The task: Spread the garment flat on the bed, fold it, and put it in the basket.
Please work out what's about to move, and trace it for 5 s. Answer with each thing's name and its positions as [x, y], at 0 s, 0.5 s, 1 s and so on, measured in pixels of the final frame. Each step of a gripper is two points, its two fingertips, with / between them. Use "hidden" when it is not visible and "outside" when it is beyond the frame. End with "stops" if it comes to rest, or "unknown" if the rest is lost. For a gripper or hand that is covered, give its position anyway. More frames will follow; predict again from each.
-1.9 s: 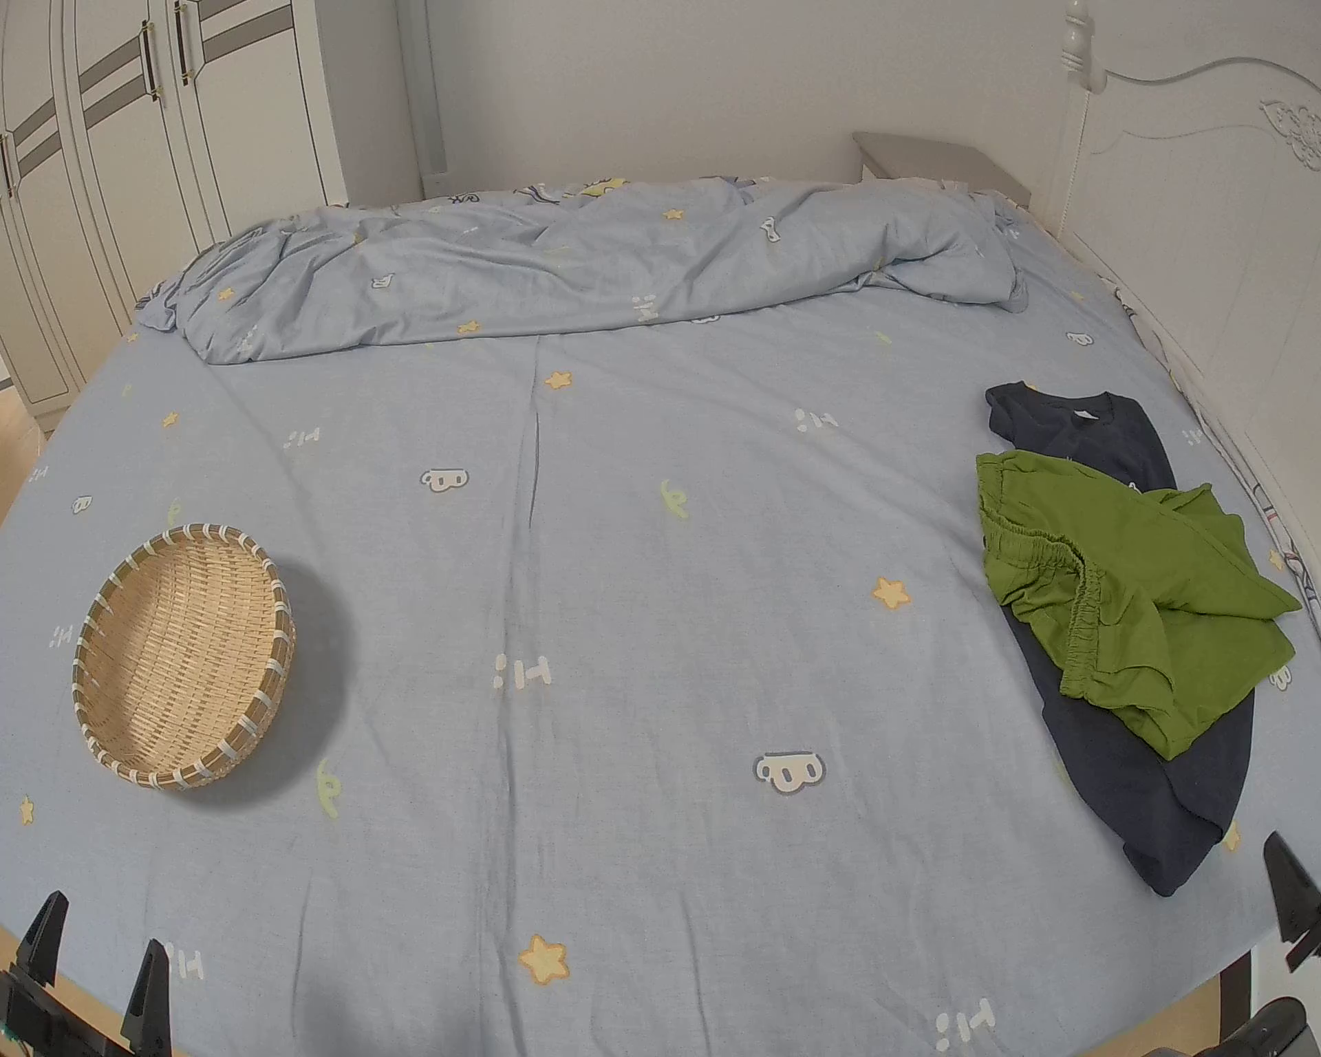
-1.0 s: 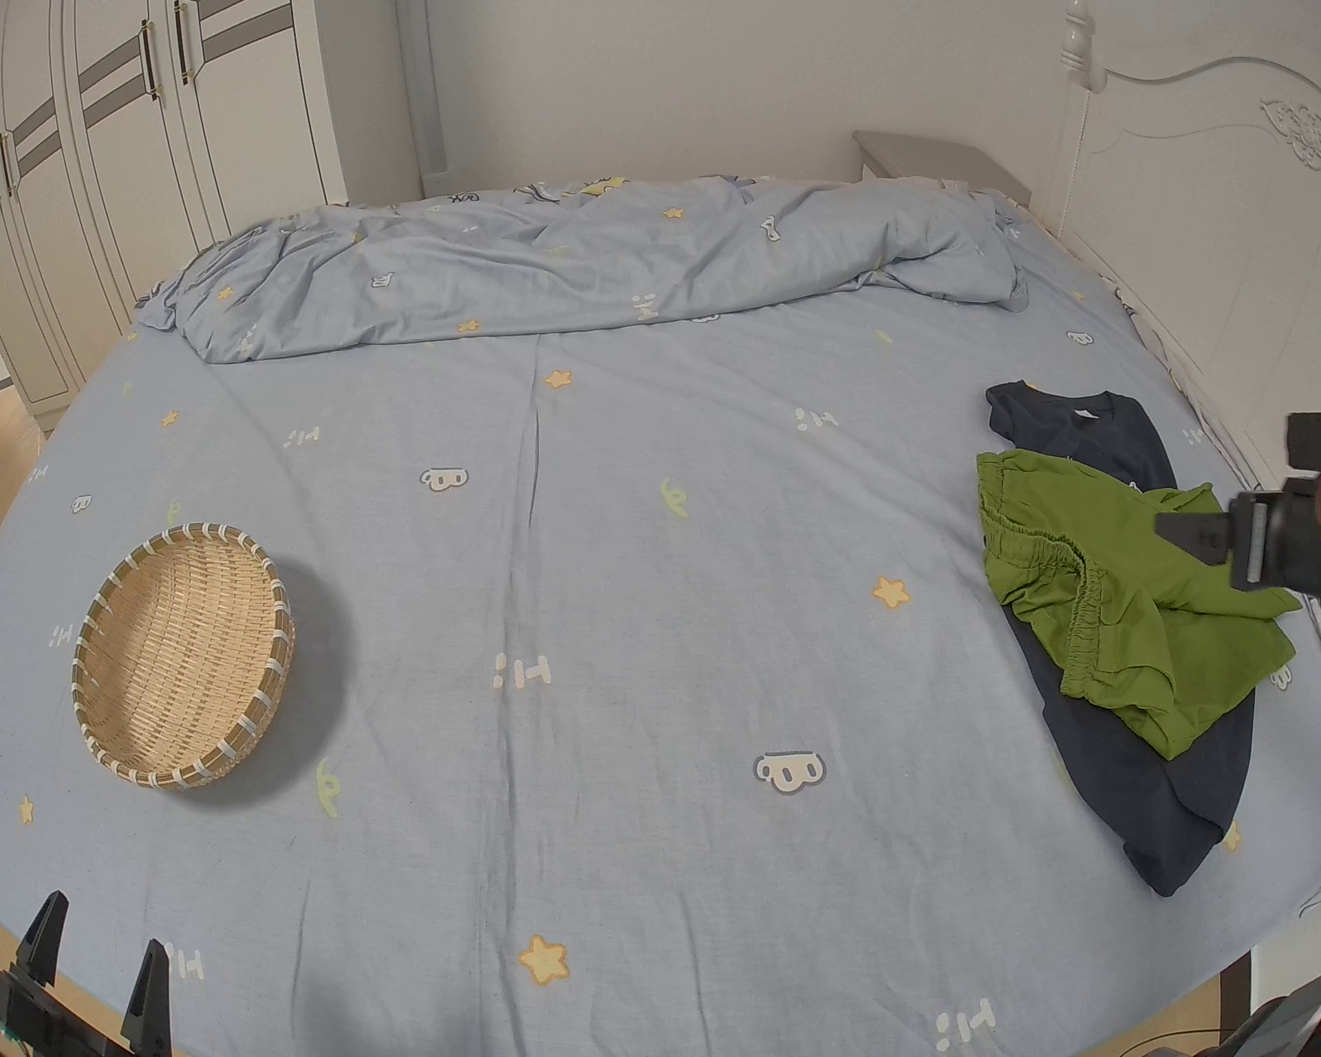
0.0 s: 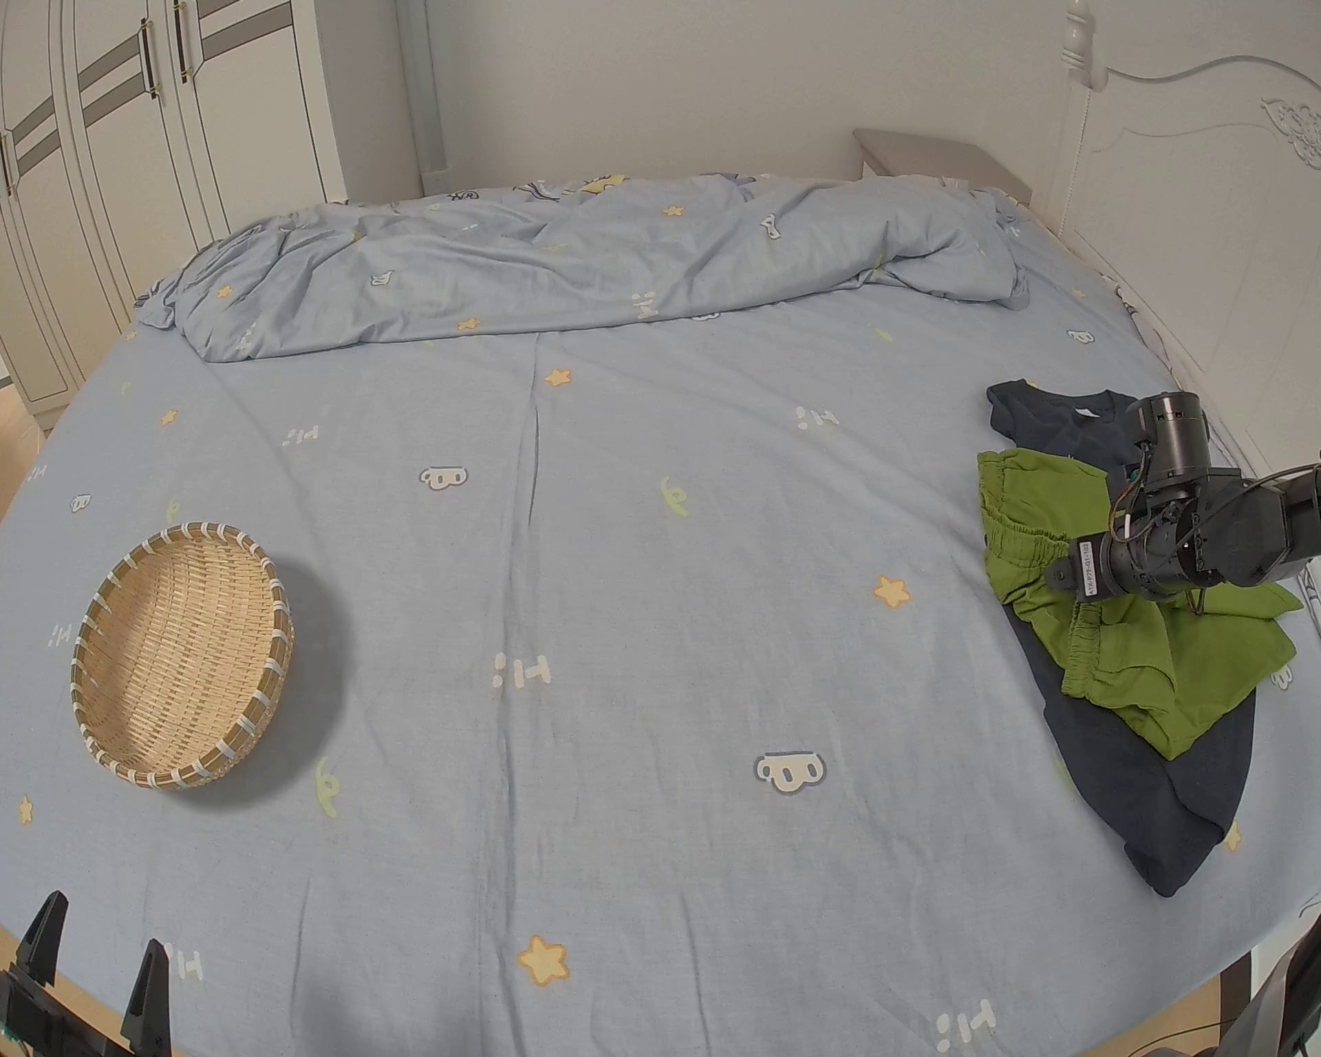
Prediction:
green shorts: [1129, 590] [1129, 590] [1129, 588] [1134, 591] [1036, 642] [869, 692] [838, 742] [811, 759] [785, 763] stops
robot's left gripper: [63, 889]/[158, 940] [62, 889]/[158, 940] [62, 889]/[158, 940] [63, 889]/[158, 940] [62, 889]/[157, 940] [62, 889]/[158, 940] [63, 889]/[158, 940] [63, 889]/[158, 940] [62, 889]/[159, 941] [11, 846]/[90, 896] [45, 742]/[63, 786]
robot's right gripper: [1052, 574]/[1136, 555] [1070, 577]/[1123, 565] [1086, 567]/[1094, 566] [1069, 534]/[1078, 536] [947, 521]/[956, 523] [676, 544]/[690, 543] [615, 634]/[629, 631] [547, 790]/[671, 737] [676, 801]/[792, 751] [828, 741]/[928, 705] [890, 697]/[981, 680]

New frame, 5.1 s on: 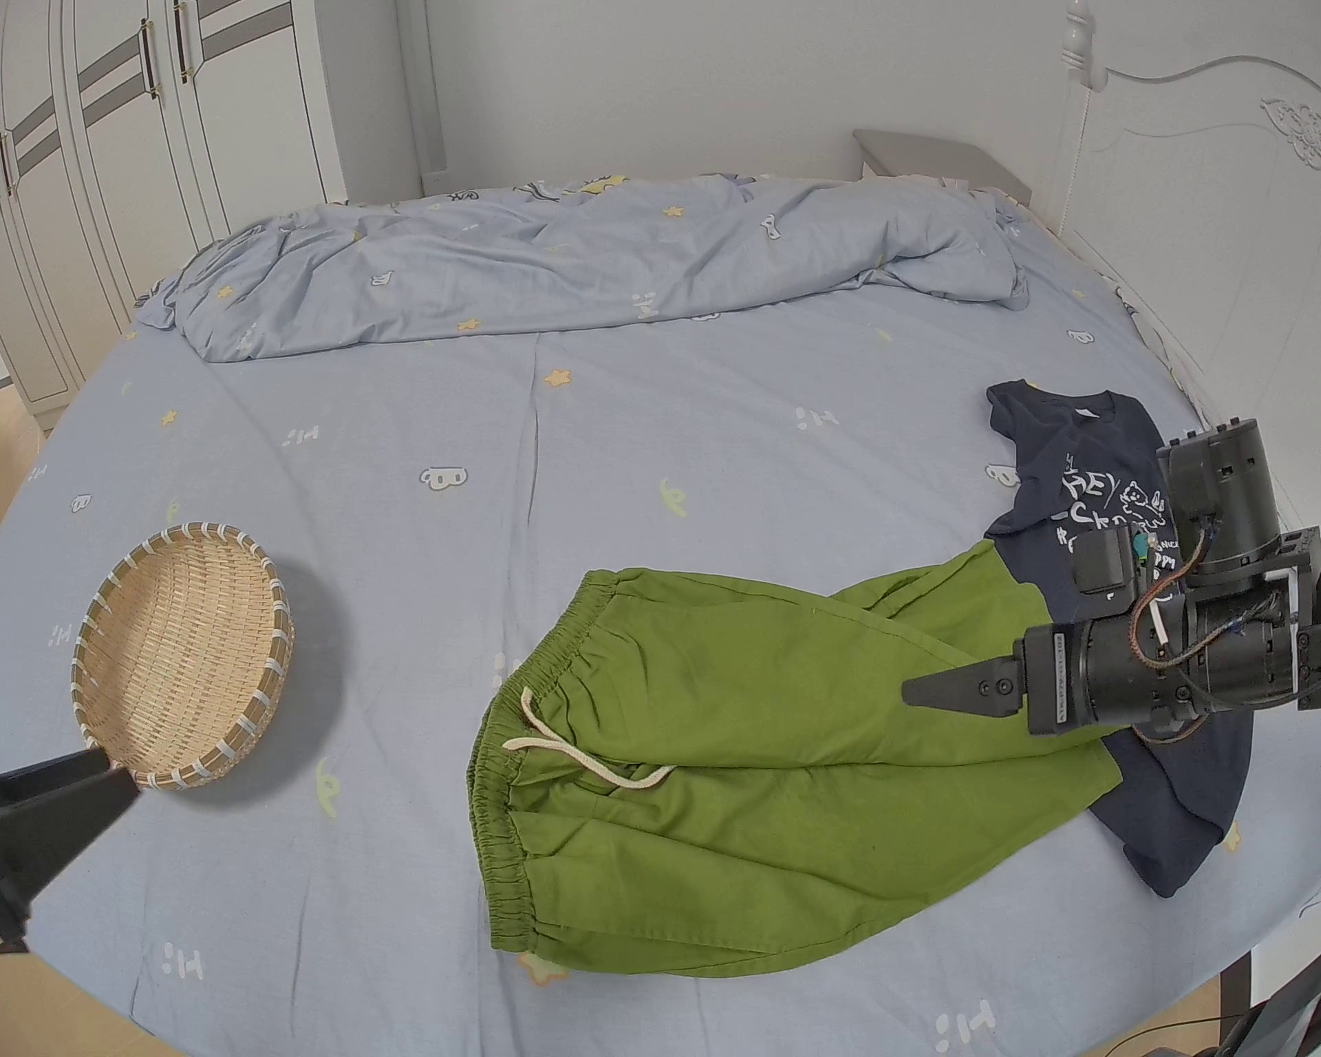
green shorts: [780, 764] [780, 764] [780, 764] [780, 764] [780, 764] [779, 766] [759, 770] [715, 774] [696, 774] stops
robot's left gripper: [101, 743]/[125, 773] [378, 839]/[446, 847] [454, 904]/[527, 927] [498, 882]/[572, 904] [514, 889]/[589, 909] [545, 890]/[553, 891] [501, 920]/[510, 921] [392, 882]/[399, 881] [372, 865]/[379, 864] stops
robot's right gripper: [907, 691]/[995, 679] [970, 688]/[1048, 688] [989, 692]/[1065, 694] [991, 699]/[1067, 701] [991, 707]/[1067, 706] [993, 705]/[1069, 705] [991, 704]/[1066, 710] [1010, 729]/[1075, 748] [1022, 845]/[1075, 837] [997, 851]/[1048, 847] [981, 867]/[1033, 863]

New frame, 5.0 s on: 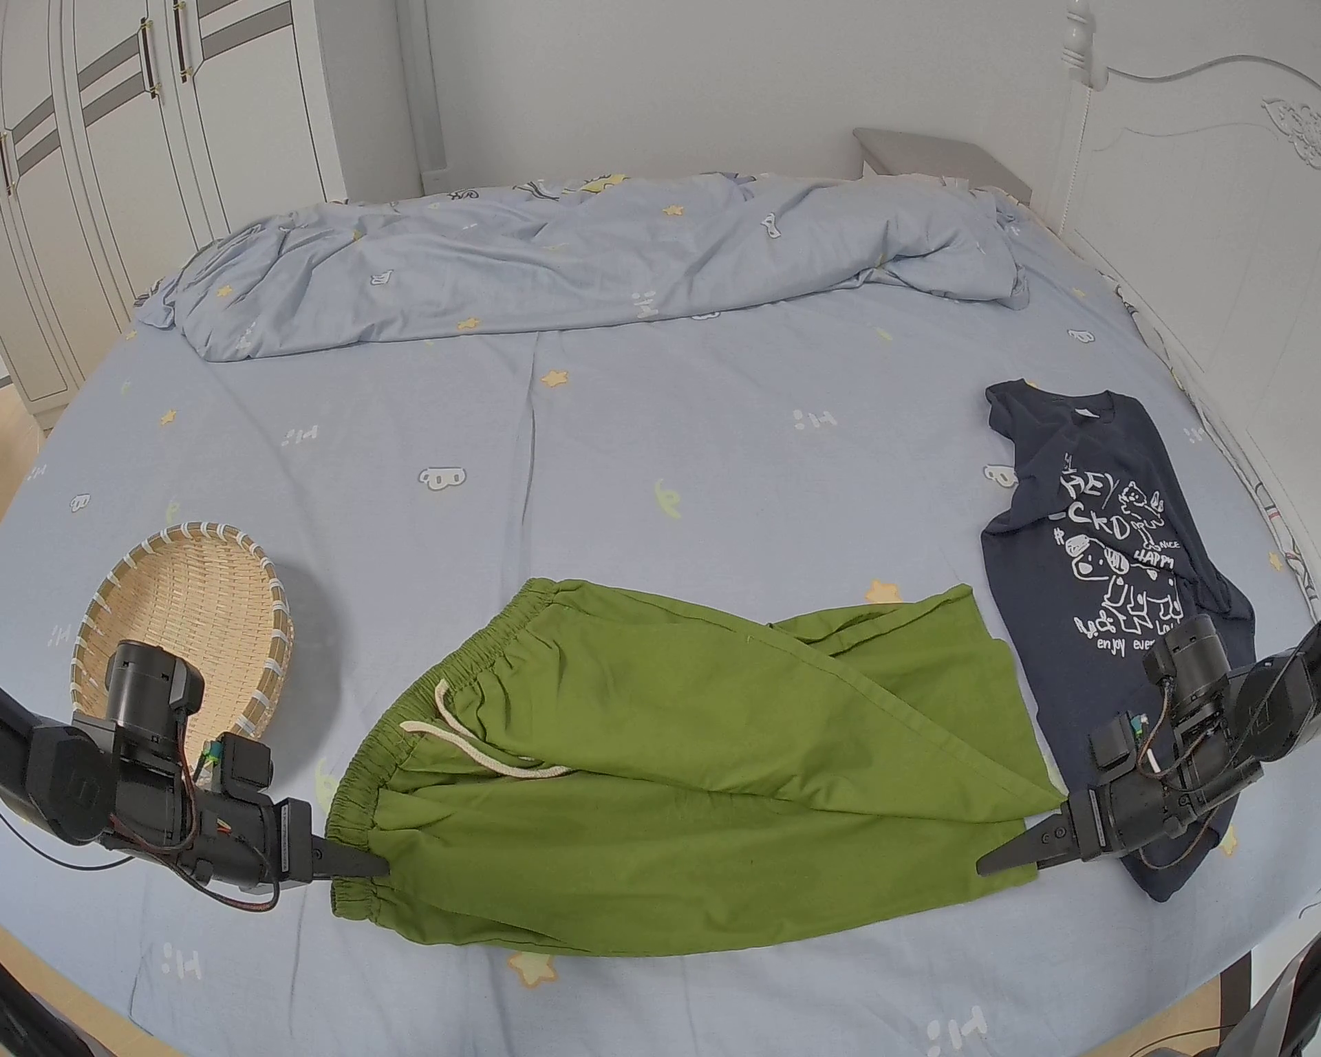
green shorts: [696, 774] [696, 774] [696, 774] [696, 768] [677, 817] [667, 875] [680, 885] [689, 891] stops
robot's left gripper: [377, 864]/[384, 863] [378, 865]/[385, 864] [378, 865]/[385, 864] [370, 861]/[377, 859] [320, 897]/[327, 895] [299, 961]/[306, 959] [324, 978]/[331, 977] [306, 994]/[365, 989] [297, 983]/[361, 977] [255, 792]/[320, 773] [370, 601]/[444, 568]
robot's right gripper: [981, 867]/[1033, 863] [970, 869]/[1021, 865] [977, 873]/[1014, 871] [1001, 869]/[1005, 869] [1028, 913]/[1033, 910] [1028, 983]/[1033, 980] [1023, 1004]/[1029, 1000] [1016, 1010]/[1024, 1005] [988, 1020]/[1053, 980] [1025, 921]/[1091, 873] [1035, 736]/[1101, 700]

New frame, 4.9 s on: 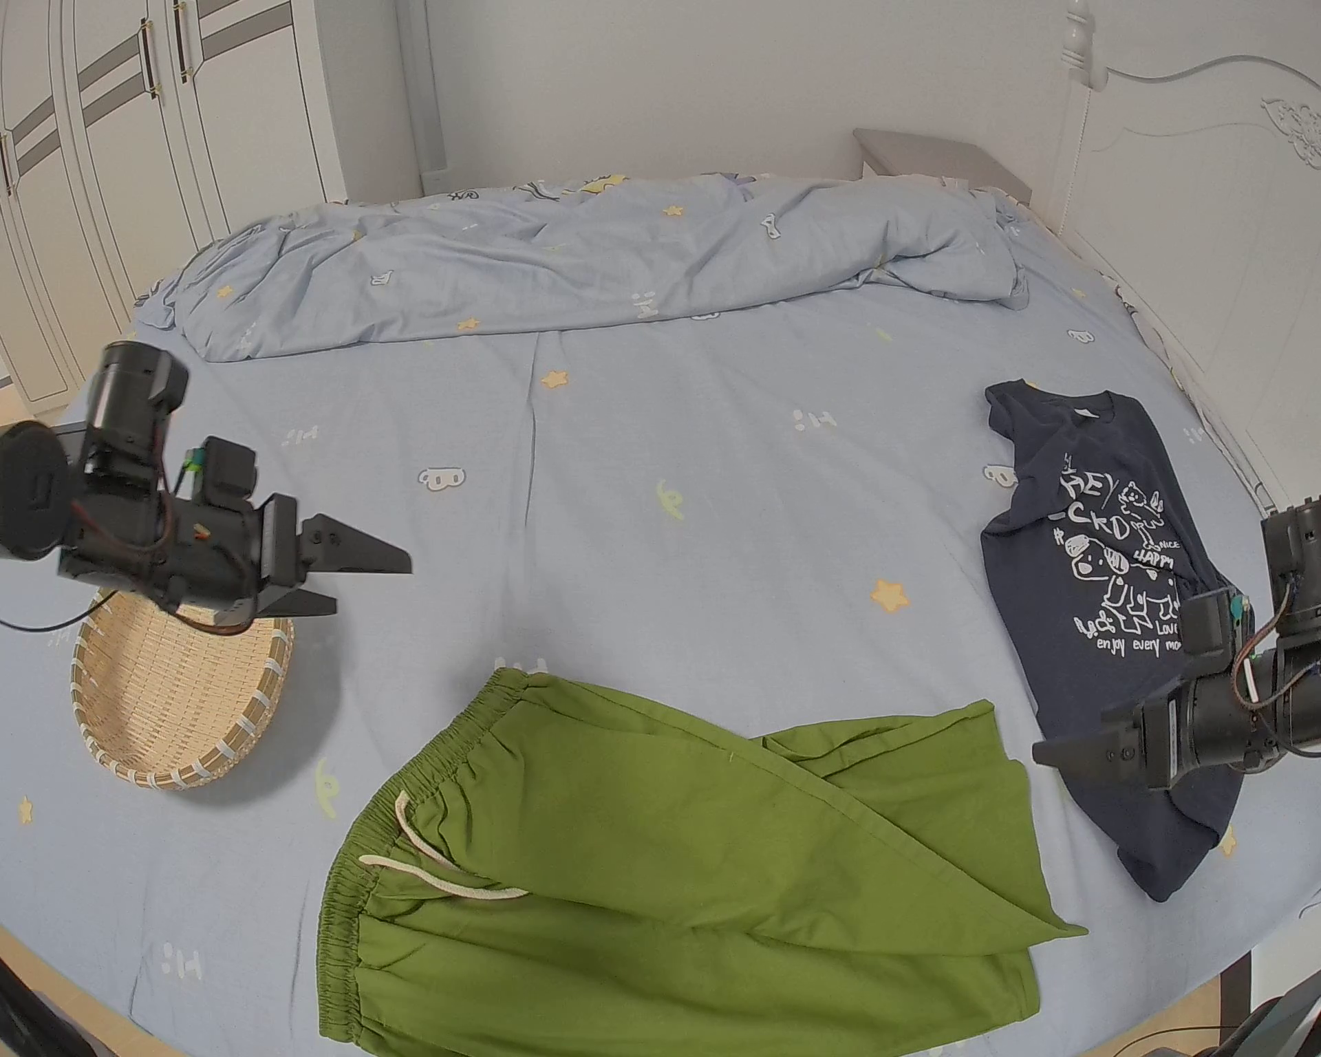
green shorts: [689, 892] [689, 892] [689, 892] [689, 892] [668, 876] [645, 862] [640, 859] [640, 859] [640, 859] [640, 857] [655, 834]
robot's left gripper: [336, 598]/[408, 563] [444, 666]/[521, 643] [473, 700]/[552, 681] [510, 699]/[517, 697] [450, 642]/[457, 640] [407, 610]/[414, 606] [417, 622]/[424, 619] [424, 628]/[431, 625] [422, 626]/[429, 623] [420, 625]/[427, 622] [403, 604]/[410, 601]
robot's right gripper: [1038, 753]/[1104, 716] [1028, 724]/[1095, 690] [1027, 725]/[1095, 692] [1030, 721]/[1097, 689] [1044, 689]/[1109, 662] [1052, 738]/[1110, 715] [1003, 816]/[1061, 800] [972, 832]/[1030, 816] [975, 832]/[1006, 822] [995, 824]/[998, 823] [1030, 728]/[1034, 727]

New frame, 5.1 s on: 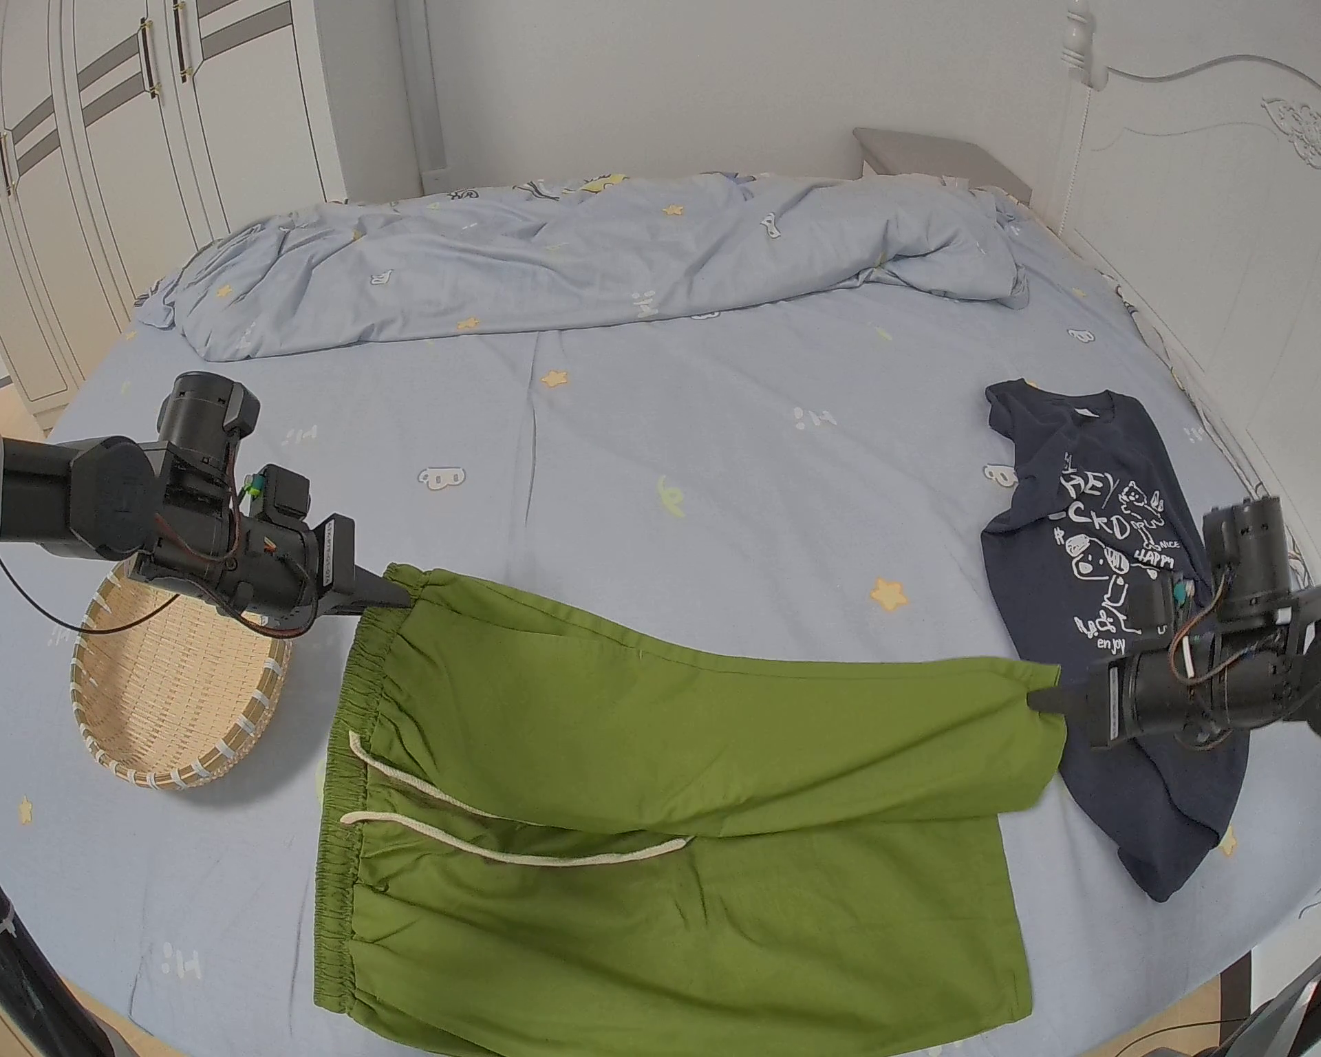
green shorts: [658, 828] [683, 756] [669, 747] [665, 754] [668, 759] [669, 763] stops
robot's left gripper: [399, 599]/[406, 596] [365, 574]/[372, 570] [343, 554]/[350, 550] [352, 556]/[358, 553] [367, 551]/[373, 548] [371, 558]/[377, 556] [372, 561]/[385, 556] [345, 546]/[413, 519] [316, 599]/[385, 564] [330, 835]/[385, 803] [323, 902]/[381, 884]
robot's right gripper: [1031, 699]/[1036, 698] [1037, 485]/[1042, 484] [956, 444]/[962, 443] [919, 472]/[925, 471] [907, 488]/[913, 488] [897, 492]/[902, 491] [873, 506]/[916, 500] [856, 500]/[942, 489] [924, 523]/[1010, 533] [954, 705]/[1014, 737] [981, 745]/[1025, 774]

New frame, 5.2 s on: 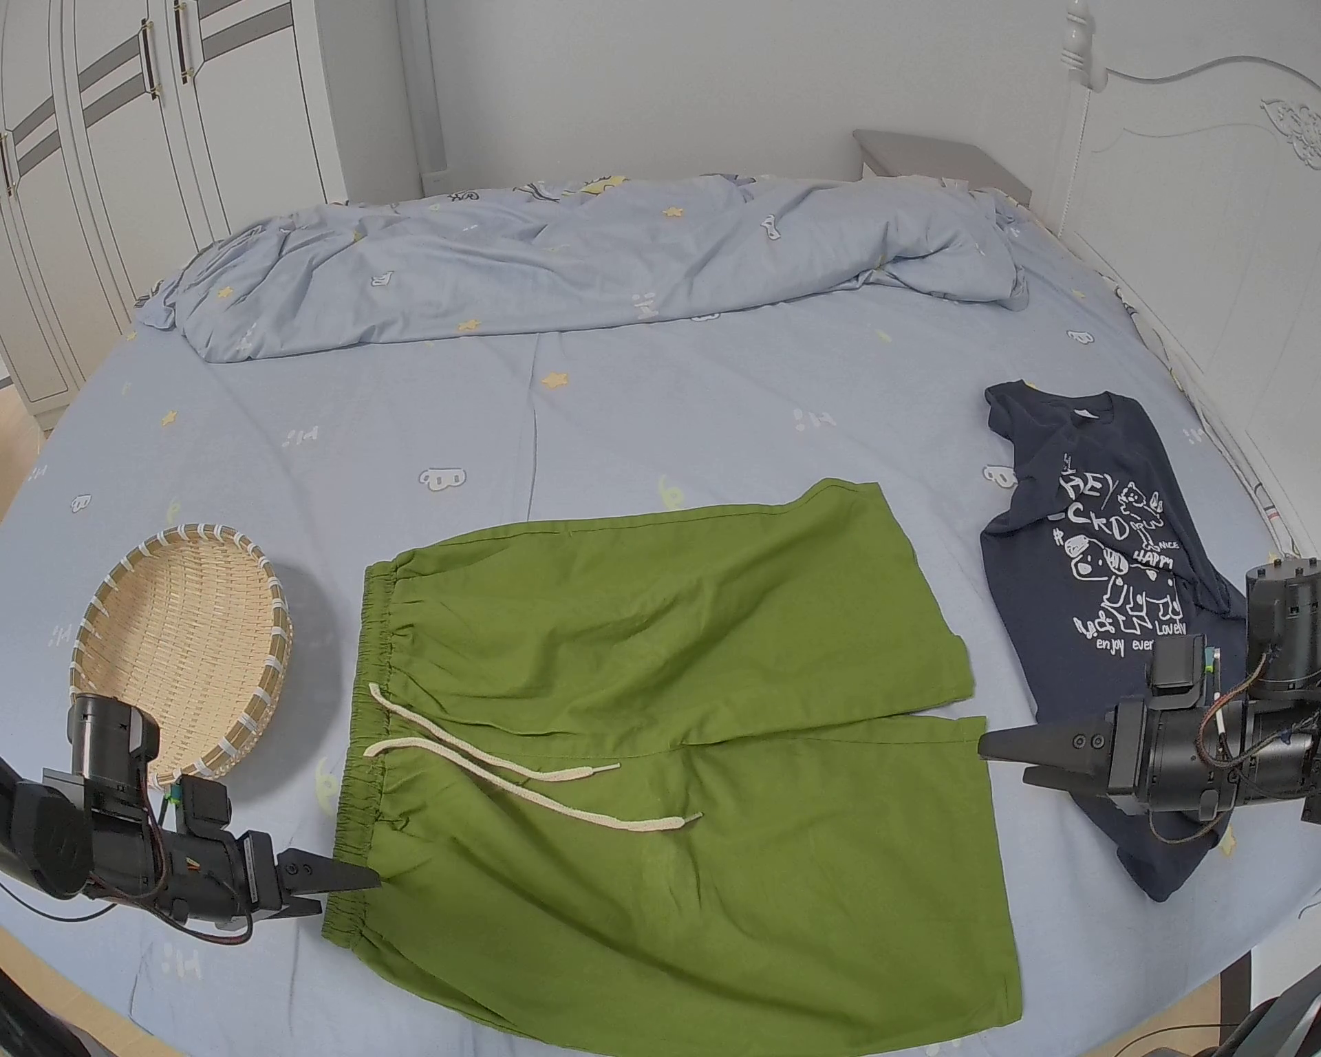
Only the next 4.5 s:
robot's left gripper: [318, 898]/[375, 876] [336, 908]/[393, 886] [354, 913]/[408, 892] [369, 906]/[383, 901] [348, 911]/[354, 910] [336, 920]/[341, 920] stops
robot's right gripper: [983, 747]/[1026, 775] [985, 749]/[1028, 775] [986, 749]/[1029, 776] [986, 753]/[1029, 779] [990, 763]/[1035, 787] [971, 920]/[1021, 911] [980, 1002]/[1027, 982] [968, 1031]/[1004, 1013] [961, 1008]/[992, 993] [991, 995]/[993, 995]

